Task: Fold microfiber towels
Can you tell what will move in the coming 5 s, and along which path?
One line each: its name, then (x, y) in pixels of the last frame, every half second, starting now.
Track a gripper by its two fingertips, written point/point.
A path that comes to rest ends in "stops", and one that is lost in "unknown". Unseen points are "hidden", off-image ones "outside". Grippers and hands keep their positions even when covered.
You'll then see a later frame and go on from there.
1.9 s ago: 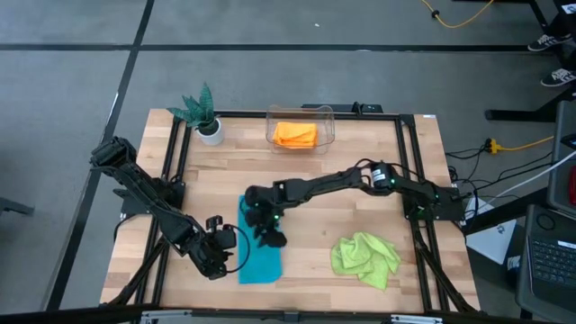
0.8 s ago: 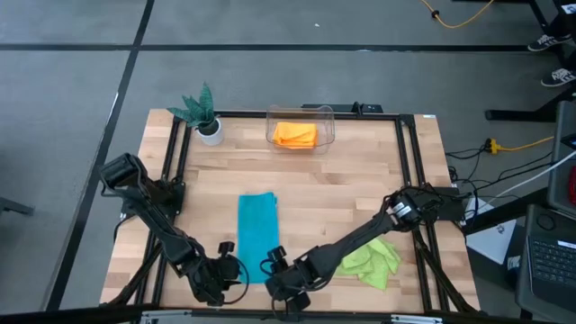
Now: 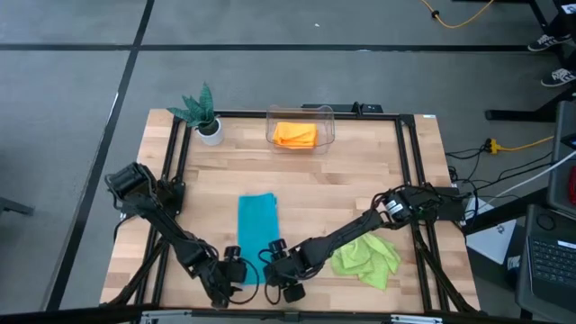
teal microfiber towel: (259, 238) (259, 237) (260, 234) (262, 224) (262, 212) (262, 206) (262, 204) (263, 203) stops
robot's left gripper: (243, 276)/(240, 289) (247, 270)/(246, 279) (248, 275)/(248, 275) (250, 254)/(250, 254) (250, 217)/(250, 217) (245, 199)/(245, 200) (244, 186)/(245, 193) (226, 180)/(229, 187) (236, 203)/(240, 210) (250, 203)/(253, 211) (250, 210)/(252, 218)
robot's right gripper: (277, 281)/(274, 270) (279, 275)/(276, 266) (280, 269)/(280, 268) (278, 245)/(278, 244) (272, 208)/(272, 207) (271, 193)/(272, 190) (271, 188)/(273, 178) (294, 191)/(295, 181) (298, 217)/(299, 208) (252, 219)/(252, 209) (251, 197)/(255, 190)

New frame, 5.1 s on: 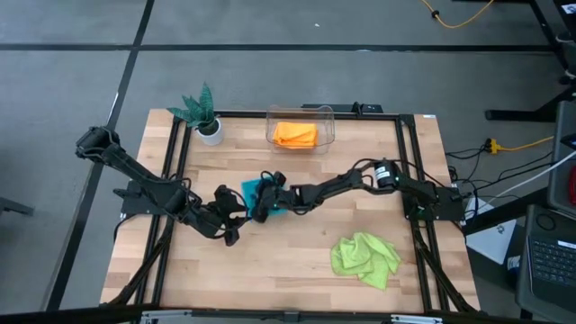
teal microfiber towel: (264, 198) (264, 198) (264, 198) (264, 198) (264, 200) (264, 203) (265, 206) (267, 221) (271, 239) (274, 255) (273, 257)
robot's left gripper: (250, 210)/(252, 218) (249, 210)/(252, 218) (250, 217)/(252, 225) (254, 210)/(257, 221) (254, 213)/(256, 224) (252, 216)/(254, 227) (250, 222)/(252, 229) (251, 237)/(251, 237) (257, 261)/(257, 261) (263, 275)/(263, 275) (268, 279)/(268, 279)
robot's right gripper: (250, 197)/(255, 189) (258, 200)/(260, 190) (277, 221)/(277, 210) (277, 222)/(277, 212) (281, 224)/(281, 209) (282, 226)/(282, 210) (284, 230)/(284, 219) (287, 237)/(287, 237) (292, 258)/(292, 258) (293, 265)/(293, 264) (297, 257)/(296, 256)

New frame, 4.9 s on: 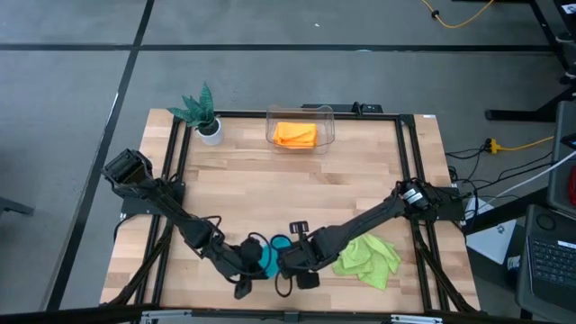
teal microfiber towel: (274, 257) (271, 259) (268, 252) (266, 247) (265, 244) (264, 241) stops
robot's left gripper: (267, 279)/(267, 279) (264, 283)/(264, 283) (260, 265)/(260, 265) (260, 255)/(260, 255) (252, 245)/(252, 245) (243, 242)/(245, 246) (247, 257)/(249, 264) (257, 238)/(259, 245) (254, 239)/(257, 245) (256, 237)/(258, 244) (236, 213)/(239, 220)
robot's right gripper: (293, 255)/(293, 254) (299, 270)/(299, 269) (289, 258)/(289, 258) (286, 249)/(286, 249) (277, 242)/(277, 241) (277, 244)/(277, 238) (278, 244)/(277, 238) (277, 244)/(277, 238) (279, 225)/(279, 220) (284, 223)/(284, 218) (278, 258)/(277, 253)

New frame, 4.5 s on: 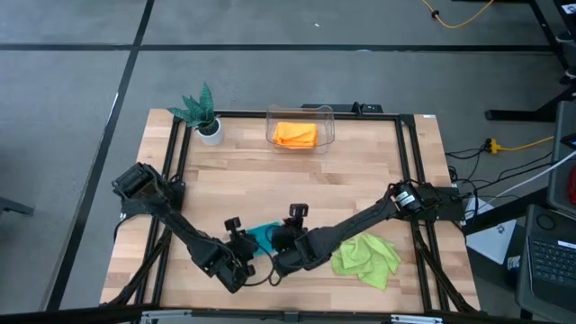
teal microfiber towel: (264, 238) (264, 238) (264, 238) (264, 238) (262, 238) (256, 242) (248, 253) stops
robot's left gripper: (256, 237)/(258, 244) (236, 213)/(239, 220) (232, 216)/(236, 222) (256, 257)/(259, 263) (269, 241)/(272, 244) (262, 250)/(262, 252) (246, 263)/(246, 264) (251, 258)/(251, 260) (253, 252)/(253, 260) (244, 248)/(244, 256) (245, 247)/(245, 254)
robot's right gripper: (284, 223)/(284, 218) (278, 258)/(277, 253) (270, 251)/(269, 241) (310, 194)/(314, 183) (318, 191)/(321, 179) (323, 205)/(325, 192) (320, 207)/(322, 194) stops

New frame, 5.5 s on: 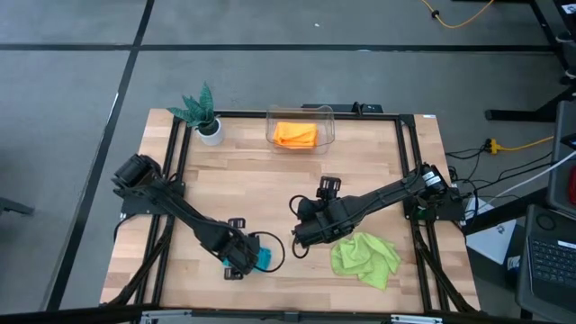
teal microfiber towel: (248, 257) (253, 254) (267, 248) (281, 244) (284, 244) stops
robot's left gripper: (244, 252)/(244, 252) (250, 248)/(250, 248) (264, 239)/(264, 239) (280, 237)/(280, 237) (286, 234)/(285, 239) (287, 223)/(286, 231) (267, 208)/(268, 217) (264, 215)/(265, 224) (255, 242)/(255, 252) (260, 249)/(260, 258) (270, 245)/(270, 253)
robot's right gripper: (318, 208)/(320, 195) (317, 208)/(320, 195) (317, 208)/(320, 195) (318, 209)/(320, 197) (319, 217)/(320, 204) (322, 214)/(325, 201) (321, 182)/(324, 169) (310, 222)/(312, 214) (298, 229)/(299, 221) (297, 235)/(302, 224) (293, 241)/(299, 231)

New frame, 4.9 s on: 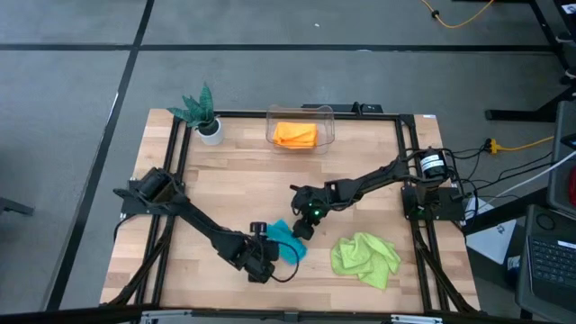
teal microfiber towel: (285, 241) (289, 240) (289, 243) (290, 213) (300, 138) (302, 125) (300, 128) stops
lime green microfiber towel: (365, 258) (365, 258) (365, 258) (365, 258) (365, 258) (365, 258) (365, 258) (365, 258) (365, 258) (365, 258) (348, 252)
robot's left gripper: (270, 247)/(269, 255) (275, 242)/(275, 250) (275, 242)/(275, 251) (250, 232)/(250, 241) (240, 227)/(241, 235) (242, 222)/(244, 230) (242, 222)/(244, 230) (242, 222)/(244, 230) (242, 226)/(244, 234) (256, 238)/(258, 246) (259, 237)/(262, 245)
robot's right gripper: (294, 239)/(300, 229) (289, 246)/(295, 235) (290, 245)/(293, 240) (289, 224)/(289, 224) (298, 137)/(299, 136) (305, 108)/(305, 107) (299, 131)/(299, 128) (297, 142)/(296, 132) (336, 204)/(335, 191) (360, 248)/(362, 235) (356, 258)/(360, 246)

